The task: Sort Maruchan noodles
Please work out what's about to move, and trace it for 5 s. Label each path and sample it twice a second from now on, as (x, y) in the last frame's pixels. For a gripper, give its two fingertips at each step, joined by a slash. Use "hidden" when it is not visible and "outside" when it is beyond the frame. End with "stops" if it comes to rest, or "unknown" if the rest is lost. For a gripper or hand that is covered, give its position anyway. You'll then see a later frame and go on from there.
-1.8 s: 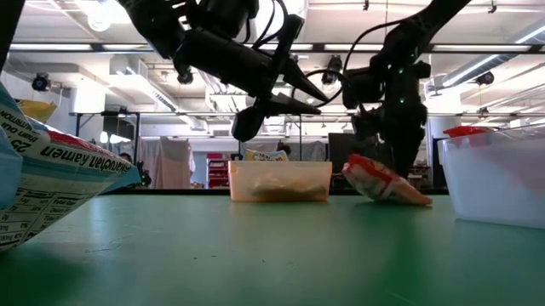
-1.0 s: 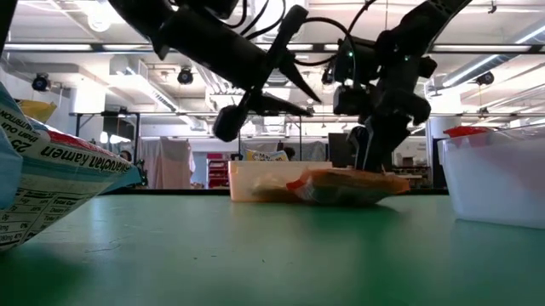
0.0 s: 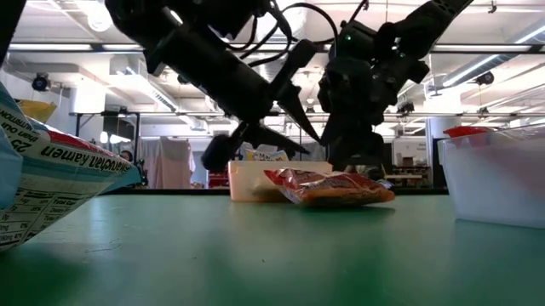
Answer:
red-orange ramen packet: (332, 188) (341, 189) (351, 189) (353, 189) (348, 185) (343, 183) (337, 182) stops
robot's left gripper: (310, 149)/(317, 140) (312, 184)/(320, 175) (298, 186)/(306, 179) (343, 153)/(351, 144) (336, 185)/(346, 178) (321, 204)/(332, 197) (320, 210)/(331, 203) (319, 214)/(330, 207) (320, 213)/(331, 206) (325, 208)/(336, 201) (328, 204)/(339, 196)
robot's right gripper: (322, 145)/(329, 161) (341, 163)/(349, 176) (368, 152)/(373, 172) (361, 135)/(363, 152) (379, 129)/(380, 139) (362, 138)/(365, 155) (340, 155)/(346, 173) (341, 146)/(349, 163) (356, 136)/(361, 160) (343, 138)/(348, 159) (341, 141)/(347, 161)

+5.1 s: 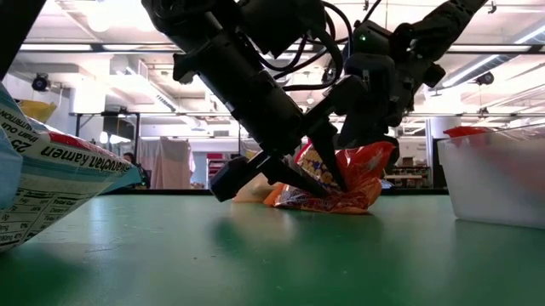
red-orange ramen packet: (335, 180) (335, 182) (336, 182) (351, 159) (376, 121) (402, 82) (463, 25) hidden hidden hidden hidden
robot's left gripper: (329, 203)/(340, 196) (328, 201)/(338, 194) (329, 198)/(338, 191) (333, 188)/(343, 181) (326, 137)/(336, 128) (305, 135)/(316, 125) (299, 131)/(312, 120) (288, 122)/(301, 109) (294, 100)/(305, 86) (295, 93)/(305, 79) (295, 93)/(305, 79)
robot's right gripper: (340, 145)/(345, 163) (341, 151)/(344, 167) (342, 173)/(348, 187) (343, 170)/(345, 173) (361, 151)/(361, 153) (400, 81)/(399, 84) outside outside outside outside outside

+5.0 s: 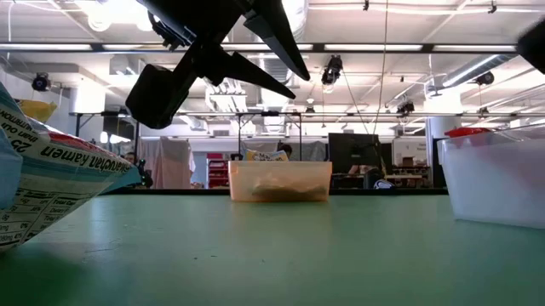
blue-edged ramen packet: (34, 174) (34, 174) (34, 174) (34, 174) (34, 174) (74, 185) (115, 191) (158, 191) (228, 197) (273, 191) (274, 191)
robot's left gripper: (295, 93)/(305, 79) (273, 24)/outside outside outside outside outside (191, 172)/(191, 172) (171, 116)/(171, 116) (268, 196)/(268, 196) (318, 175)/(318, 175) (287, 168)/(287, 168)
robot's right gripper: outside outside outside outside outside/(459, 10) (501, 8)/(483, 26) outside outside outside outside/(437, 1) (372, 49)/(367, 57)

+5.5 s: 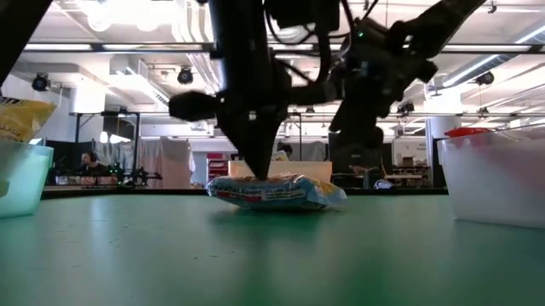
blue-edged ramen packet: (275, 192) (275, 190) (274, 189) (275, 187) (278, 186) (280, 186) (283, 187) (284, 189) (283, 186) stops
robot's left gripper: (262, 175)/(262, 175) (257, 213)/(257, 213) (250, 227)/(250, 227) (252, 228)/(252, 228) (262, 223)/(262, 223) (268, 219)/(268, 219) (274, 178)/(274, 178) (273, 159)/(273, 159) (270, 207)/(270, 207) (262, 228)/(262, 228) (260, 231)/(260, 231)
robot's right gripper: (333, 130)/(335, 143) (304, 141)/(308, 155) (287, 152)/(295, 173) (290, 161)/(299, 183) (292, 167)/(300, 187) (295, 170)/(298, 179) (304, 152)/(304, 152) (302, 127)/(302, 127) (318, 144)/(318, 154) (312, 152)/(315, 168) (300, 161)/(305, 179)

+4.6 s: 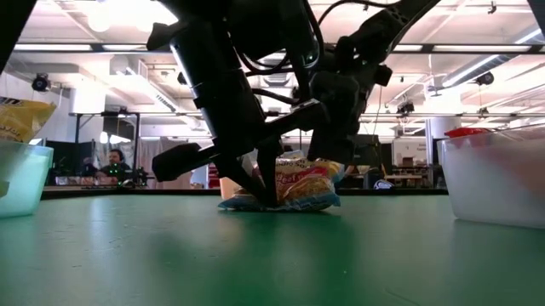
blue-edged ramen packet: (283, 185) (283, 184) (283, 183) (283, 181) (290, 155) (285, 142) (283, 153) (282, 160) stops
robot's left gripper: (262, 229)/(262, 229) (260, 231)/(260, 231) (260, 231)/(260, 231) (264, 218)/(264, 218) (270, 147)/(270, 147) (264, 134)/(264, 134) (266, 128)/(266, 128) (257, 126)/(257, 126) (218, 92)/(218, 92) (162, 67)/(162, 67) (140, 69)/(140, 69)
robot's right gripper: (312, 158)/(315, 174) (297, 163)/(303, 181) (292, 165)/(296, 183) (295, 173)/(296, 178) (303, 147)/(303, 149) (289, 111)/(289, 112) (287, 134)/(288, 136) (301, 91)/(303, 100) (358, 36)/(359, 47) (399, 39)/(403, 51) (395, 66)/(400, 79)

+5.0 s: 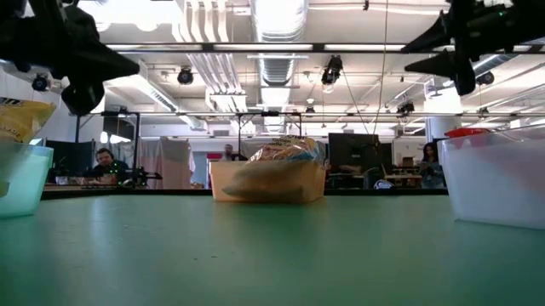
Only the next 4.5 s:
robot's left gripper: (140, 69)/(140, 69) (140, 91)/(140, 91) (142, 101)/(142, 101) stops
robot's right gripper: (395, 66)/(400, 79) (400, 100)/(407, 111) (403, 110)/(410, 122) (400, 99)/(407, 111) (398, 92)/(405, 105) stops

